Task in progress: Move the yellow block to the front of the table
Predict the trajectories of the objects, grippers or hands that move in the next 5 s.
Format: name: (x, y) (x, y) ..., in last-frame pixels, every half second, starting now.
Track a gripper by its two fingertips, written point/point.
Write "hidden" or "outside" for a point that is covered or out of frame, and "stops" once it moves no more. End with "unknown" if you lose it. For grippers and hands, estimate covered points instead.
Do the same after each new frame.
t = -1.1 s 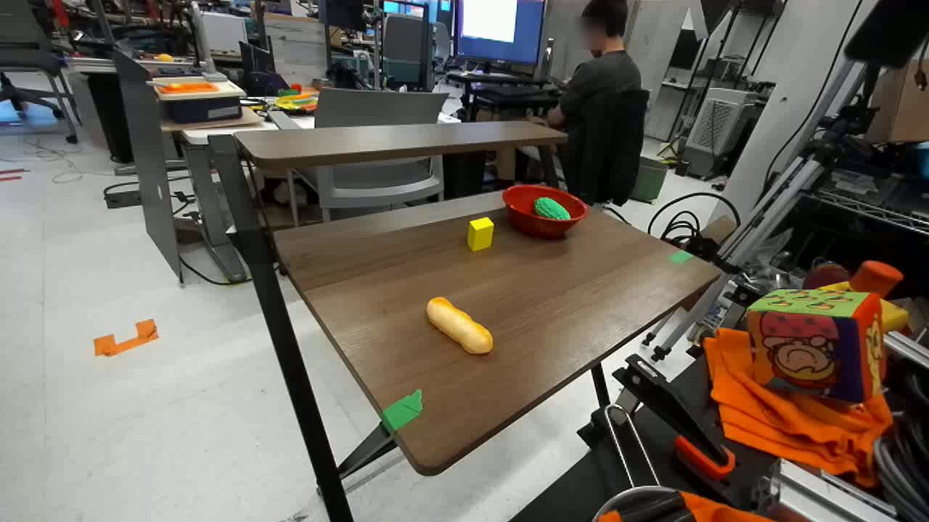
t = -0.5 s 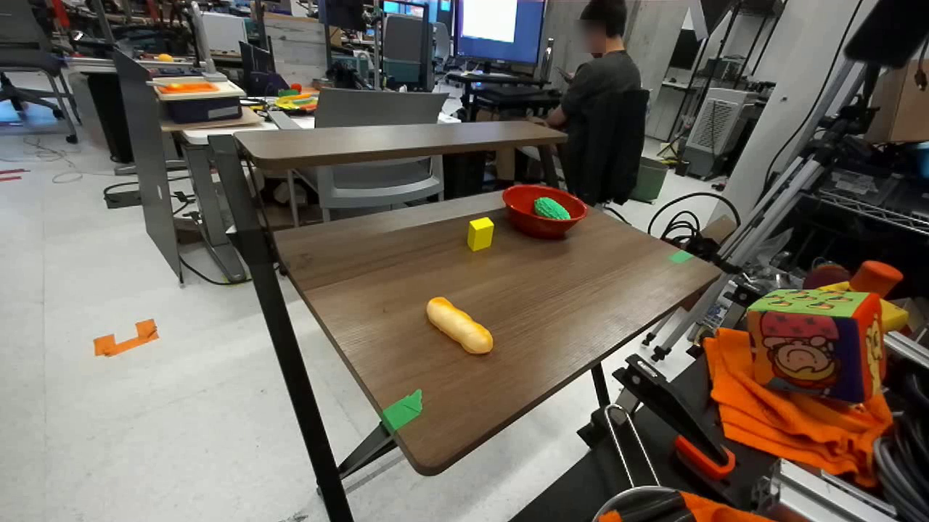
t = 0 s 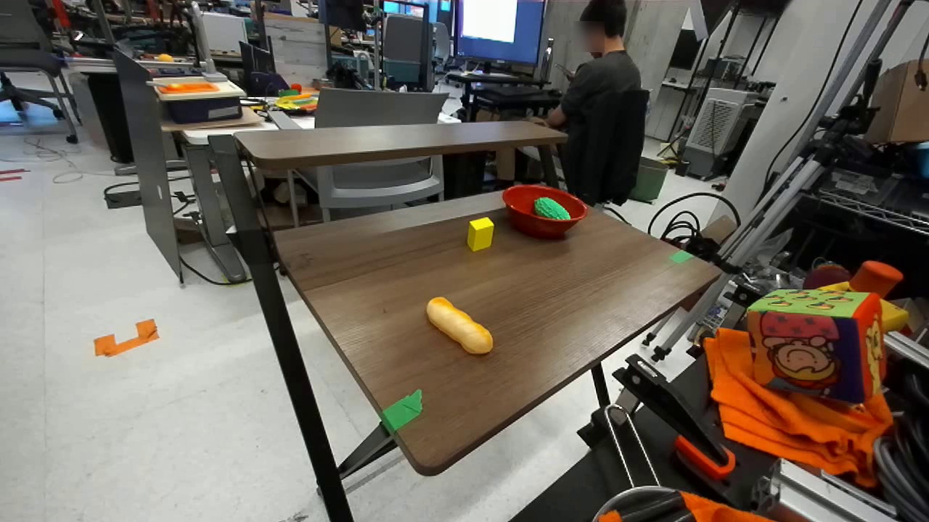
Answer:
yellow block: (480, 233) (480, 233) (480, 233) (480, 233) (480, 233) (480, 233) (480, 233) (475, 226) (467, 217) (480, 207) (546, 228)
gripper: (757, 4)/outside (569, 53)/(490, 16) (515, 124)/(454, 121) (500, 157)/(445, 161) (497, 183)/(448, 191) (500, 204)/(454, 216) (503, 218)/(459, 233) (494, 227)/(462, 239) (480, 225)/(461, 233) (487, 207)/(464, 212) (557, 234)/(532, 234)

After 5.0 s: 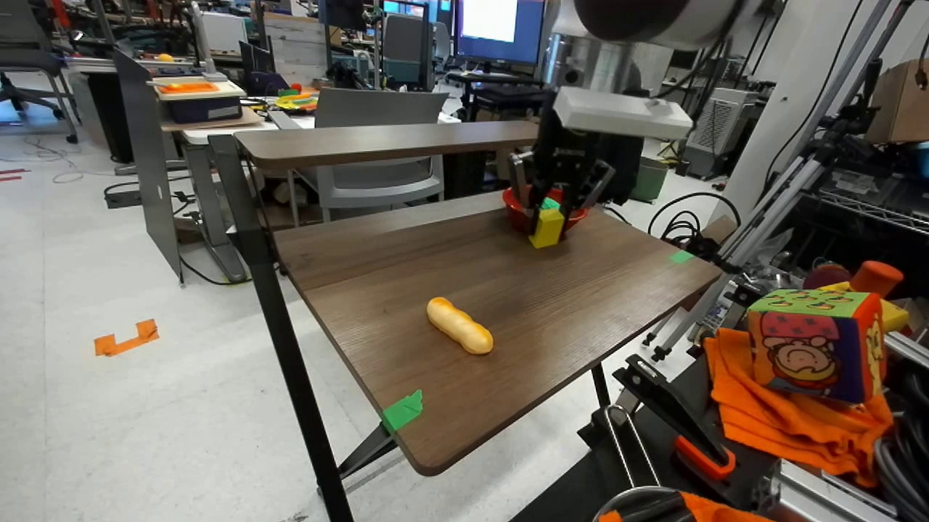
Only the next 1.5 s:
yellow block: (546, 228) (604, 256) (610, 265) (611, 272)
gripper: (557, 234)/(532, 234) (614, 262)/(590, 261) (624, 277)/(596, 277) (647, 242)/(589, 236)

